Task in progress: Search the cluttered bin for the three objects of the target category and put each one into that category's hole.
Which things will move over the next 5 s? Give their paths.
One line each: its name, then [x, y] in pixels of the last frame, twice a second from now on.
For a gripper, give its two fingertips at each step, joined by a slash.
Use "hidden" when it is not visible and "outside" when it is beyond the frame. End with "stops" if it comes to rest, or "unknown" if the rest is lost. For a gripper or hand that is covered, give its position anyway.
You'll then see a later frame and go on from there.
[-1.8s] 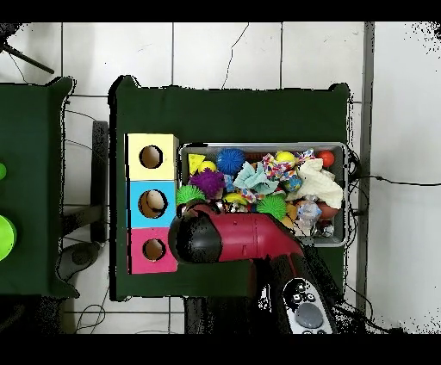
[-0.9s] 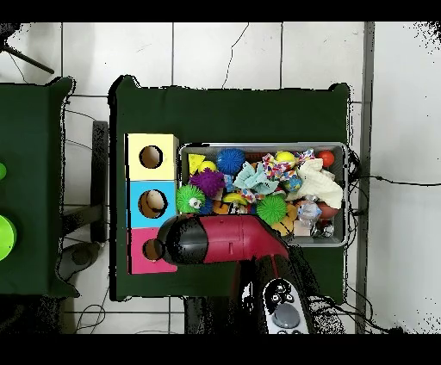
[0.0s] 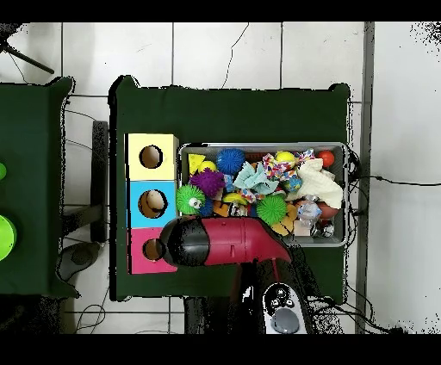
gripper: [197, 224]/[212, 222] [199, 223]/[213, 220] [209, 221]/[223, 220] [242, 221]/[256, 221] [250, 225]/[264, 226] [247, 224]/[261, 226] [246, 219]/[259, 221] [252, 208]/[265, 210] [258, 201]/[271, 204] [259, 205]/[272, 208] [255, 214]/[268, 217]

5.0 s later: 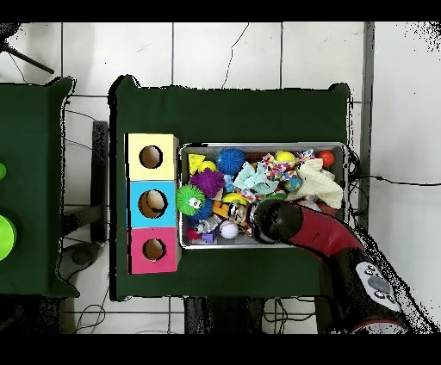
gripper: [256, 213]/[269, 215] [252, 220]/[264, 222] [251, 222]/[263, 224] [255, 222]/[262, 224] [257, 221]/[257, 221] [253, 223]/[253, 223] [248, 228]/[248, 228] [256, 219]/[256, 219] [263, 220]/[263, 220] [264, 219]/[264, 219] [264, 227]/[264, 227]

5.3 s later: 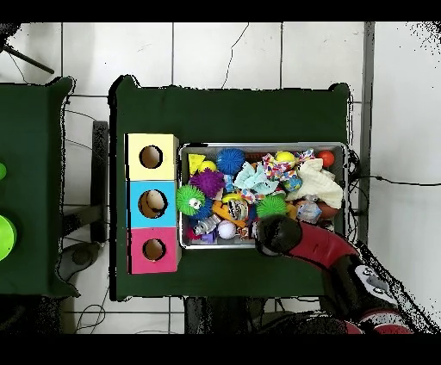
silver and gold toy figure: [237, 209] [237, 209] [237, 209] [238, 208] [238, 208] [238, 208] [239, 208] [240, 205] [236, 199] [233, 194] [232, 194]
gripper: [262, 232]/[262, 232] [256, 235]/[263, 236] [250, 235]/[262, 237] [246, 233]/[258, 235] [247, 230]/[258, 233] [250, 230]/[251, 231] [250, 230]/[251, 231] [245, 229]/[246, 229] [246, 226]/[248, 226] [249, 218]/[250, 218] [248, 212]/[249, 212]

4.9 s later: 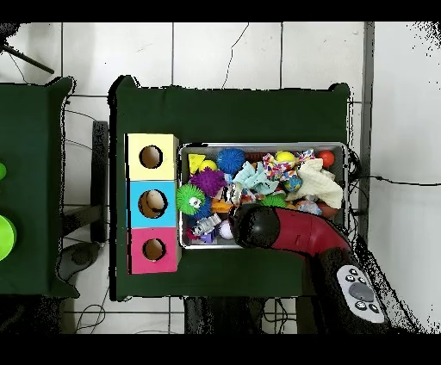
small red and orange action figure: hidden hidden hidden hidden hidden hidden hidden [179, 240] [169, 243] [159, 246] [153, 251]
gripper: [249, 213]/[250, 213] [244, 212]/[245, 212] [235, 209]/[237, 209] [219, 210]/[220, 209] [205, 212]/[206, 212] [196, 232]/[198, 232] [192, 246]/[193, 246] [181, 242]/[182, 242] [174, 247]/[176, 247] [163, 248]/[164, 249] [152, 258]/[154, 258]

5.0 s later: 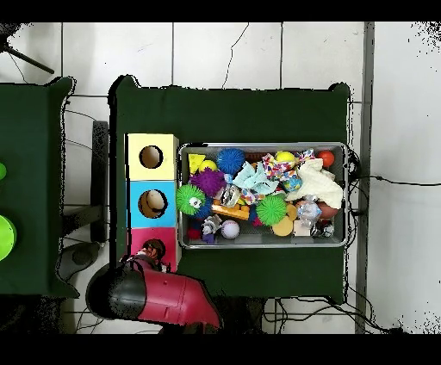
gripper: [153, 259]/[154, 259] [164, 256]/[165, 256] [164, 254]/[165, 254] [163, 253]/[165, 254] [161, 248]/[162, 248] [163, 242]/[165, 243] [158, 239]/[167, 243] [158, 239]/[167, 243] [158, 239]/[167, 243] [152, 242]/[161, 246] [150, 242]/[159, 245]

